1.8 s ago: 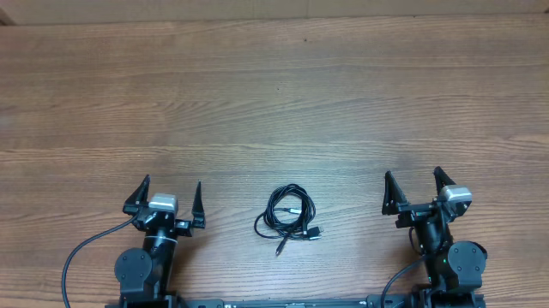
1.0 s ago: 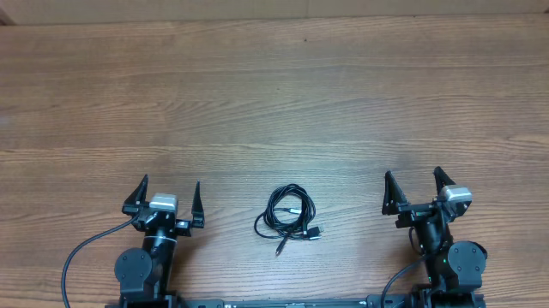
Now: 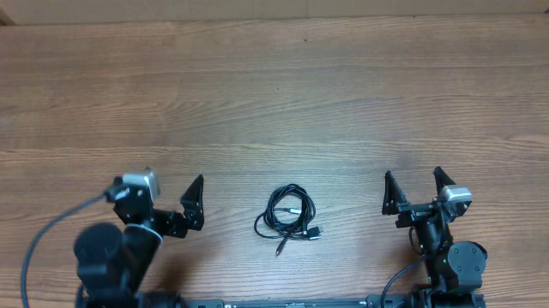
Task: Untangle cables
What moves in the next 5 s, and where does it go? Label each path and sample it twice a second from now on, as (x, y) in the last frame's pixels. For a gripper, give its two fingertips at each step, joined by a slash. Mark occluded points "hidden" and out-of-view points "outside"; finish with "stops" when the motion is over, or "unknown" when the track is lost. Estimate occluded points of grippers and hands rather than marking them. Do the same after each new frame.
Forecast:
black cable bundle: (288, 215) (288, 215) (288, 215) (288, 215) (288, 215) (288, 215) (288, 215) (288, 215) (285, 205) (285, 187) (294, 187)
robot's left gripper: (152, 172)/(199, 176) (197, 164)/(231, 165) (224, 176)/(254, 167) (245, 191)/(277, 196) (252, 200)/(273, 203) (259, 204)/(274, 205) (264, 205)/(276, 206) (263, 207)/(276, 208) (268, 209)/(268, 209) (271, 167)/(271, 167) (280, 172)/(280, 172)
robot's right gripper: (389, 173)/(433, 168) (389, 173)/(433, 168) (389, 173)/(433, 168) (389, 173)/(433, 168) (389, 173)/(433, 168) (389, 173)/(433, 168) (389, 173)/(433, 168) (389, 173)/(433, 168) (389, 173)/(433, 168) (389, 173)/(433, 168) (380, 178)/(420, 168)

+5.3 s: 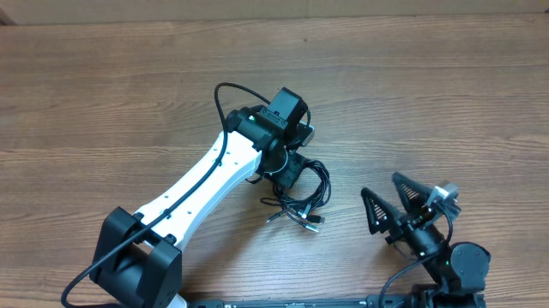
black cable bundle: (301, 191) (298, 194) (292, 185) (294, 184) (298, 177) (294, 159) (263, 139) (225, 118) (269, 119) (290, 129) (298, 133)
robot's left gripper: (287, 176)/(287, 176) (287, 177)/(287, 177) (281, 165)/(282, 165) (287, 167)/(287, 167) (289, 153)/(289, 153) (286, 137)/(286, 137) (244, 122)/(244, 122) (202, 112)/(202, 112) (252, 107)/(252, 107) (273, 119)/(273, 119) (287, 125)/(287, 125)
robot's right gripper: (365, 190)/(392, 175) (356, 169)/(381, 163) (336, 169)/(352, 167) (302, 170)/(309, 163) (310, 162)/(310, 162) (311, 158)/(311, 158) (303, 166)/(303, 166) (303, 164)/(306, 164) (305, 148)/(314, 157) (297, 133)/(305, 139) (296, 131)/(301, 139)

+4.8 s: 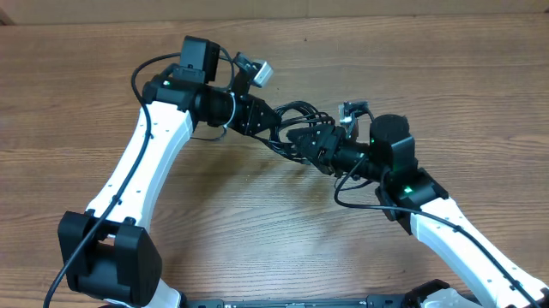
black cable bundle: (298, 131) (299, 137) (300, 137) (305, 135) (308, 133) (309, 131) (311, 128) (305, 128) (299, 128) (293, 128) (285, 134)
robot's left gripper: (280, 121)/(280, 121) (289, 128)/(290, 128) (296, 129)/(297, 129) (301, 128)/(301, 128) (305, 129)/(306, 129) (274, 116)/(274, 116) (290, 128)/(290, 128) (320, 123)/(320, 123) (273, 115)/(273, 115) (286, 119)/(286, 119) (275, 123)/(295, 122)
robot's right gripper: (289, 136)/(296, 144) (307, 122)/(312, 131) (305, 125)/(308, 134) (300, 122)/(302, 132) (300, 123)/(300, 123) (309, 112)/(309, 112) (317, 115)/(317, 115) (328, 121)/(328, 121) (347, 115)/(348, 115) (327, 126)/(339, 132) (330, 136)/(348, 148)

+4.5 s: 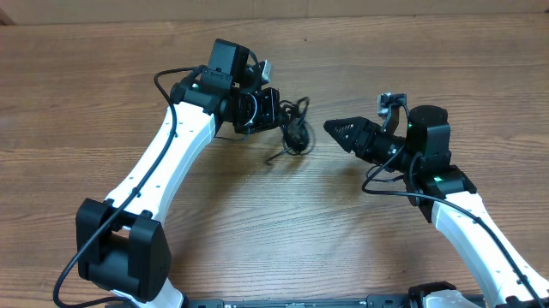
black cable bundle: (293, 128) (285, 134) (277, 141) (271, 145) stops
robot's left gripper: (286, 119)/(286, 119) (275, 123)/(295, 122) (255, 129)/(281, 126) (247, 137)/(285, 130) (252, 139)/(290, 131) (252, 141)/(289, 129) (258, 142)/(287, 130) (278, 141)/(302, 133) (234, 103)/(267, 88) (220, 115)/(255, 95) (220, 117)/(255, 97)
robot's right gripper: (327, 126)/(339, 132) (330, 136)/(348, 148) (332, 141)/(352, 155) (334, 140)/(357, 156) (337, 141)/(363, 160) (341, 140)/(368, 159) (347, 138)/(375, 157) (349, 144)/(379, 163) (306, 149)/(326, 144) (286, 142)/(299, 137) (283, 148)/(291, 145)

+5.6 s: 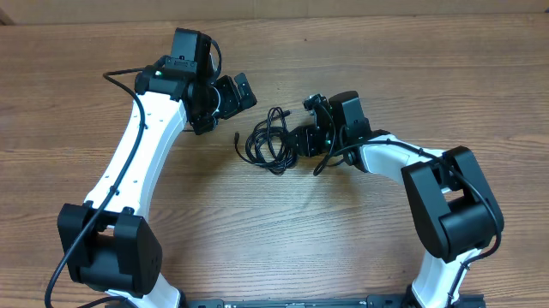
black cable bundle: (270, 144) (267, 147) (304, 106) (306, 108) (311, 117) (304, 122) (301, 115) (305, 120) (305, 123) (302, 122) (298, 114)
robot's left gripper: (219, 121)/(254, 101) (224, 121)/(250, 106) (251, 143)/(275, 132) (271, 149)/(298, 114) (289, 136)/(289, 136) (242, 115)/(244, 112) (268, 132)/(284, 101) (292, 143)/(303, 122) (285, 152)/(304, 115) (289, 136)/(293, 128) (261, 118)/(261, 118)
robot's right gripper: (286, 139)/(297, 136) (286, 144)/(286, 144) (319, 104)/(319, 104) (315, 102)/(315, 102) (312, 106)/(312, 106) (304, 109)/(304, 109) (304, 105)/(304, 105) (304, 105)/(304, 105) (306, 102)/(306, 102) (307, 97)/(307, 97) (303, 102)/(303, 102)

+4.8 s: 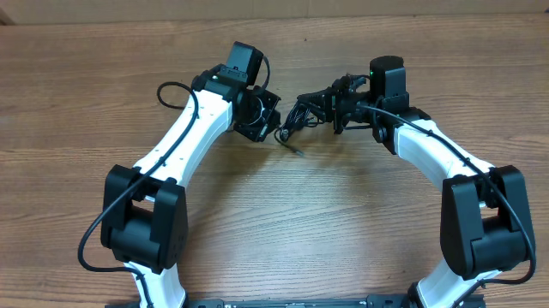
black cable bundle: (297, 121) (300, 101) (293, 86) (274, 95) (270, 106) (266, 106) (282, 95) (292, 95) stops
robot's left gripper: (277, 124)/(277, 124) (228, 114)/(235, 102) (248, 128)/(260, 87) (261, 107)/(262, 99) (250, 104)/(251, 102) (249, 104)/(250, 103) (266, 93)/(268, 92) (281, 95)/(282, 94) (276, 95)/(278, 94) (278, 95)/(280, 94) (281, 95)/(282, 94)
robot's right gripper: (300, 101)/(300, 101) (311, 108)/(311, 108) (296, 72)/(296, 72) (272, 85)/(272, 85) (291, 131)/(291, 131) (312, 134)/(323, 144) (289, 117)/(298, 131) (277, 123)/(286, 141) (291, 114)/(296, 132) (288, 115)/(291, 130) (289, 117)/(290, 122)

